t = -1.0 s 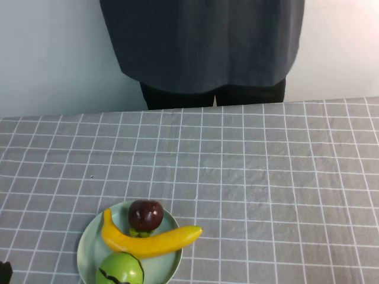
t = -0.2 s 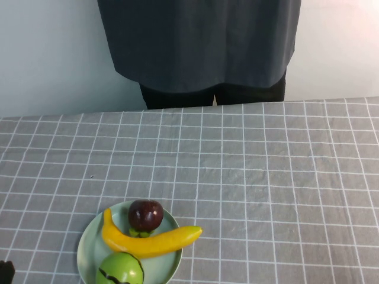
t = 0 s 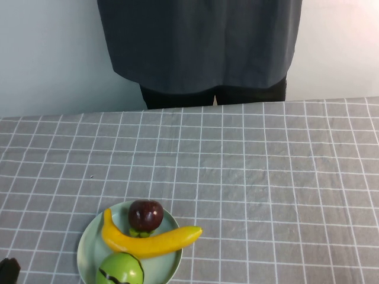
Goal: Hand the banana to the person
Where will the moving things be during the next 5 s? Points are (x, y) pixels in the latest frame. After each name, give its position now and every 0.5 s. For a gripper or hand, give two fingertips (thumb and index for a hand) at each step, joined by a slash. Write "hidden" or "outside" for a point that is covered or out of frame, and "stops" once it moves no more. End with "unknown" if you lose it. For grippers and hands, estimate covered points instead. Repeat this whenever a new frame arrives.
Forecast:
robot's left gripper: outside (11, 265)/(11, 265) (51, 275)/(51, 275) (88, 272)/(88, 272) (135, 264)/(135, 265) (123, 250)/(119, 277) (133, 242)/(126, 268) (129, 248)/(122, 275) (128, 247)/(119, 273) (113, 245)/(101, 267) (119, 248)/(103, 268)

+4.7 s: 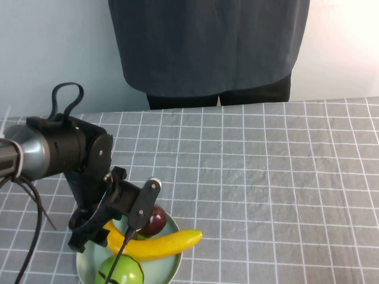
yellow banana: (149, 246) (149, 246) (148, 239) (147, 224) (139, 160) (131, 85) (129, 61) (126, 52) (119, 54) (134, 69) (133, 81)
person's hand: outside outside outside outside outside (130, 27)/(144, 8) (135, 18)/(150, 8) (137, 10)/(154, 6) (125, 17)/(152, 9) (137, 45)/(166, 37) (146, 56)/(169, 57)
robot's left gripper: (116, 244)/(102, 265) (123, 245)/(107, 264) (122, 259)/(107, 275) (117, 247)/(104, 262) (120, 172)/(124, 191) (124, 126)/(135, 141) (121, 121)/(139, 141) (80, 87)/(122, 114) (17, 119)/(25, 123) outside (16, 276)/(16, 276)

